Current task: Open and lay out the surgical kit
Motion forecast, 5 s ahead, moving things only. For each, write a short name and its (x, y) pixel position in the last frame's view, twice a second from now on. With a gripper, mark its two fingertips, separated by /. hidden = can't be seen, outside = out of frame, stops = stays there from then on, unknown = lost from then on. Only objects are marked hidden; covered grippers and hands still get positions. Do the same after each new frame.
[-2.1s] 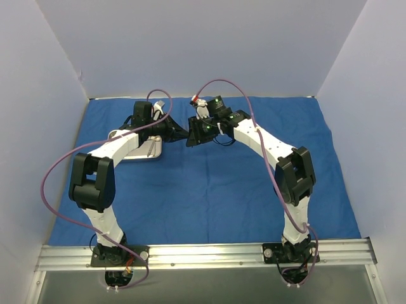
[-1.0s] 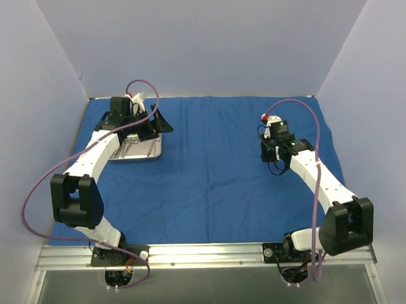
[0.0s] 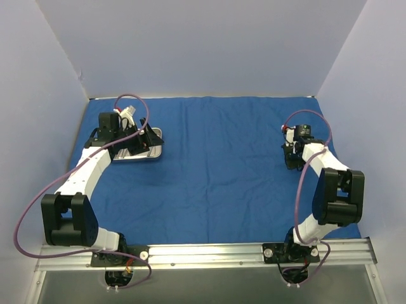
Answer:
straight steel tweezers: (122, 149) (122, 149) (122, 149) hidden hidden hidden (122, 149) (122, 149) (131, 148) (156, 146) (182, 144)
left gripper: (149, 150)/(164, 143) (145, 152)/(159, 143) (143, 153)/(157, 144) (142, 155)/(155, 145) (137, 157)/(151, 147) (125, 146)/(137, 139) (117, 140)/(127, 137) (119, 145)/(124, 143) (130, 146)/(131, 145) (156, 142)/(157, 140) (182, 138)/(182, 136)
right gripper: (288, 167)/(289, 167) (284, 165)/(285, 165) (282, 162)/(283, 162) (279, 160)/(280, 159) (275, 160)/(280, 158) (253, 151)/(255, 146) (239, 146)/(240, 141) (240, 150)/(240, 145) (234, 147)/(235, 142) (219, 137)/(219, 133) (203, 127)/(204, 124)

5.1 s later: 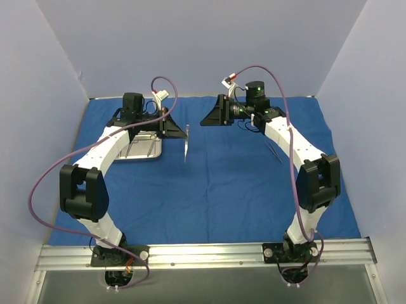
straight steel tweezers: (187, 143) (195, 141) (201, 138) (203, 132) (205, 130) (203, 141) (211, 147) (217, 151) (219, 155) hidden hidden
left gripper: (187, 137)/(187, 135) (195, 135)/(195, 133) (201, 135)/(201, 134) (204, 139)/(204, 137) (207, 144)/(207, 142) (204, 155)/(204, 153) (210, 160)/(210, 158) (214, 164)/(214, 162) (215, 166)/(215, 164) (203, 166)/(210, 154) (184, 145)/(185, 131)
right gripper: (200, 125)/(200, 122) (199, 127)/(199, 125) (200, 126)/(200, 124) (204, 120)/(204, 118) (212, 121)/(216, 123) (223, 143)/(240, 158) (218, 149)/(229, 166) (216, 153)/(221, 169) (218, 155)/(221, 165) (225, 159)/(226, 161) (244, 162)/(246, 163)

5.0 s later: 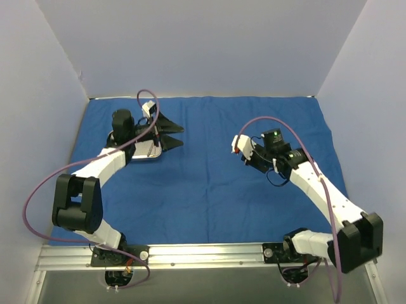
left gripper: (183, 144)/(184, 130) (172, 141)/(179, 130) (163, 144)/(172, 133) (153, 146)/(165, 137) (152, 148)/(163, 139) (148, 147)/(160, 137) (148, 147)/(160, 137) (140, 145)/(155, 136) (123, 141)/(137, 136) (116, 145)/(125, 143) (119, 146)/(123, 145)
right gripper: (245, 162)/(247, 163) (253, 159)/(255, 160) (257, 157)/(259, 157) (262, 154)/(263, 154) (263, 155)/(265, 155) (263, 156)/(265, 154) (261, 155)/(266, 152) (252, 139)/(257, 136) (233, 141)/(236, 138) (242, 148)/(246, 144) (242, 148)/(246, 144)

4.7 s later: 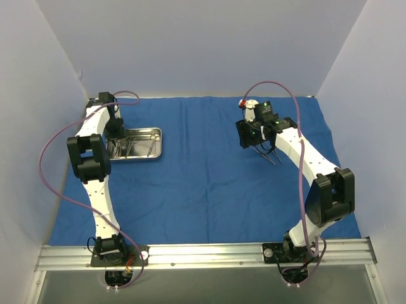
bent-tip steel tweezers: (120, 149) (121, 149) (148, 136) (188, 156) (204, 174) (206, 181) (206, 182) (206, 186) (205, 182) hidden hidden
left gripper: (117, 146)/(124, 144) (120, 147)/(123, 146) (148, 138)/(150, 136) (189, 157)/(190, 155) (206, 174)/(206, 173) (208, 182)/(208, 180) (208, 182)/(208, 180) (208, 183)/(208, 181) (206, 185)/(209, 176) (183, 169)/(192, 156) (159, 150)/(174, 137)
right gripper: (242, 148)/(246, 144) (242, 148)/(246, 144) (238, 141)/(242, 142) (230, 148)/(234, 158) (223, 160)/(227, 175) (220, 163)/(221, 180) (210, 164)/(213, 180) (206, 167)/(209, 179) (207, 171)/(209, 176) (226, 166)/(228, 169) (248, 160)/(250, 161)

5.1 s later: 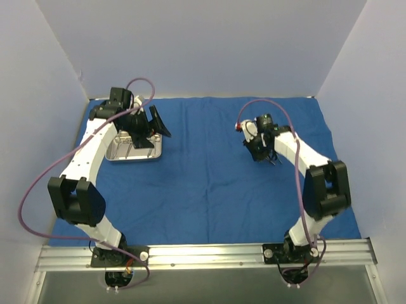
left gripper: (154, 147)/(171, 136) (146, 146)/(166, 138) (147, 145)/(167, 137) (147, 144)/(167, 136) (142, 143)/(161, 137) (136, 142)/(155, 139) (121, 146)/(136, 142) (119, 147)/(134, 144) (120, 146)/(136, 143) (125, 144)/(134, 143) (127, 142)/(131, 141)
right gripper: (255, 159)/(256, 159) (256, 157)/(258, 156) (258, 163)/(259, 162) (256, 166)/(259, 165) (252, 156)/(256, 154) (248, 145)/(253, 143) (249, 151)/(255, 149) stops

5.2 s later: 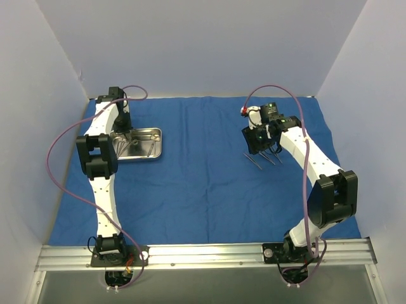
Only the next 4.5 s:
left gripper: (128, 141)/(130, 140) (119, 143)/(134, 139) (113, 149)/(133, 143) (116, 153)/(128, 148) (122, 153)/(126, 151) (126, 152)/(134, 149) (130, 152)/(147, 146) (132, 154)/(144, 149) (136, 156)/(141, 154) (139, 146)/(141, 145)
right gripper: (251, 153)/(256, 151) (248, 156)/(253, 154) (247, 158)/(252, 156) (246, 158)/(251, 156) (245, 159)/(250, 157) (242, 160)/(247, 158) (238, 160)/(243, 158) stops

